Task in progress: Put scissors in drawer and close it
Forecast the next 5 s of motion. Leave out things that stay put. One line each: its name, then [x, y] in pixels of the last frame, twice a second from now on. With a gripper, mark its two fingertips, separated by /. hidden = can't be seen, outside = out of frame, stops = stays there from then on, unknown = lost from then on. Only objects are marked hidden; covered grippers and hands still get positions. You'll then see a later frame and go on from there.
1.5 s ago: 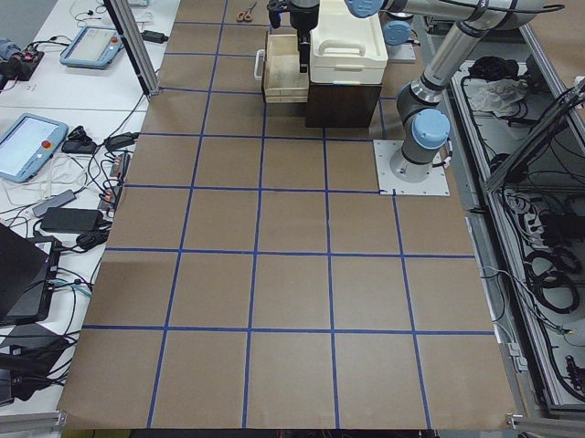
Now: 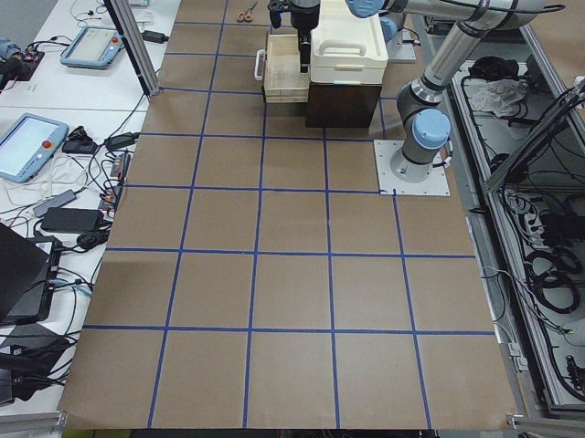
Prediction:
orange-handled scissors: [246, 13] [246, 13] [246, 13] [246, 13] [246, 13] [246, 13] [245, 12] hidden hidden hidden [256, 26]
robot's right gripper: [256, 1]/outside [256, 7]/[243, 0] [255, 10]/[243, 3] [253, 11]/[242, 5] [253, 12]/[243, 7] [253, 12]/[246, 9] [252, 10]/[249, 9] outside outside outside [257, 18]/[253, 17]

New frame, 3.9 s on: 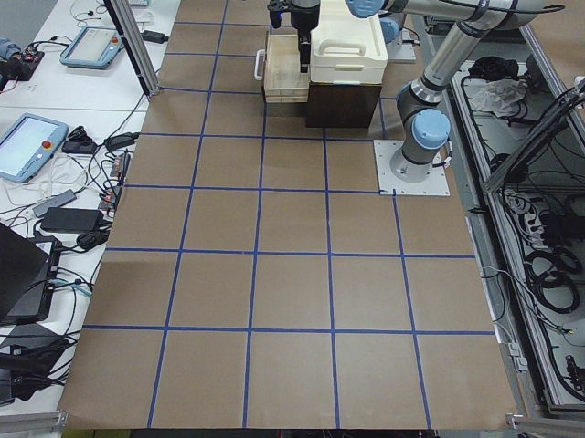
orange-handled scissors: hidden hidden hidden [261, 31] [270, 42] [279, 52] [283, 58] [283, 61] [282, 68] stops
robot's left gripper: [304, 73]/[302, 55] [304, 73]/[302, 55] [304, 73]/[302, 55] [304, 73]/[302, 55] [304, 73]/[302, 55] [304, 73]/[302, 55] [304, 74]/[302, 55] [303, 74]/[303, 55] [303, 74]/[303, 56] [302, 75]/[301, 56] [289, 76]/[287, 57]
robot's right gripper: outside outside [255, 14]/[251, 13] [268, 31]/[263, 31] [276, 41]/[272, 40] [281, 48]/[277, 48] [284, 51]/[280, 51] [284, 54]/[280, 54] [290, 53]/[274, 53] [288, 42]/[266, 38] [276, 28]/[262, 17]

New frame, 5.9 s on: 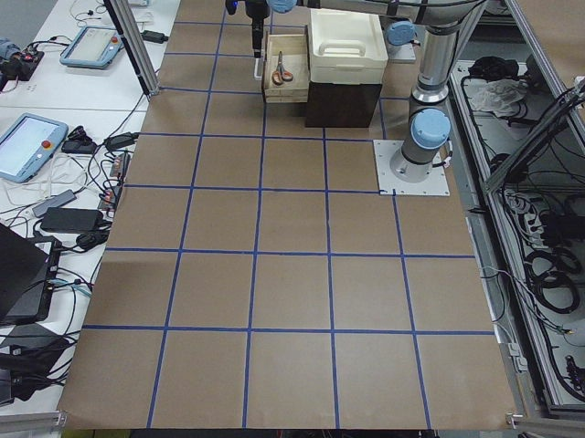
wooden drawer with white handle: [285, 68] [285, 68] [285, 68] [285, 68] [285, 68] [289, 68] [295, 68] [307, 68] [319, 68] [324, 68] [326, 68]
robot's left gripper: [259, 59]/[260, 43] [257, 60]/[257, 45] [251, 63]/[251, 49] [252, 69]/[254, 56] [247, 74]/[250, 60] [249, 77]/[251, 63] [258, 75]/[260, 62] [273, 76]/[274, 62] [291, 78]/[291, 64] stops

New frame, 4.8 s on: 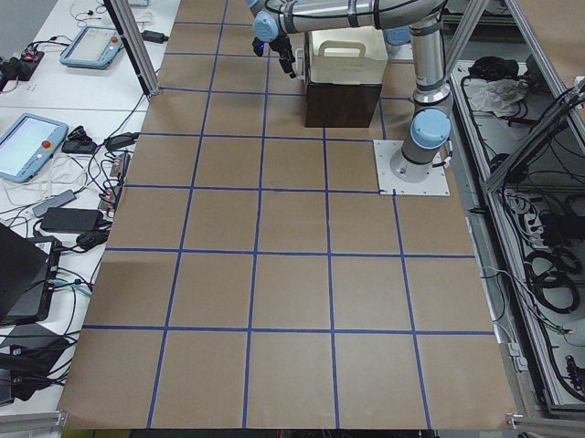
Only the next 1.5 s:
robot's left gripper: [294, 78]/[294, 64] [284, 72]/[284, 57] [271, 57]/[271, 40] [278, 57]/[278, 39]

